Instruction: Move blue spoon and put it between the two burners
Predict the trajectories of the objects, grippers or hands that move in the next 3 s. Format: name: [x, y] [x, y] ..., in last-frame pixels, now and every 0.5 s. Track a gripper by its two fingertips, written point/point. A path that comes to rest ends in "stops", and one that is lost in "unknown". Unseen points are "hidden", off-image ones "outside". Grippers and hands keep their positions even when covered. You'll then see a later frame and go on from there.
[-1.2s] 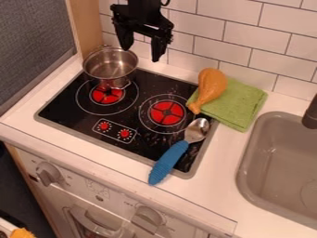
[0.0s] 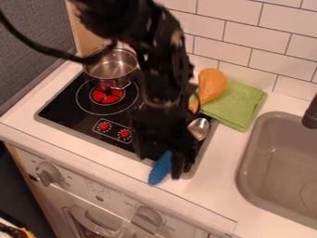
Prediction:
blue-handled metal spoon: [179, 150] [179, 147] [179, 132] [161, 101] [147, 82] [157, 95] [157, 95]
black robot gripper: [142, 159]/[176, 177] [139, 166]/[169, 188] [145, 156]/[166, 169] [132, 125]/[150, 134] [121, 103]/[139, 110] [130, 114]/[149, 120] [125, 114]/[150, 123]

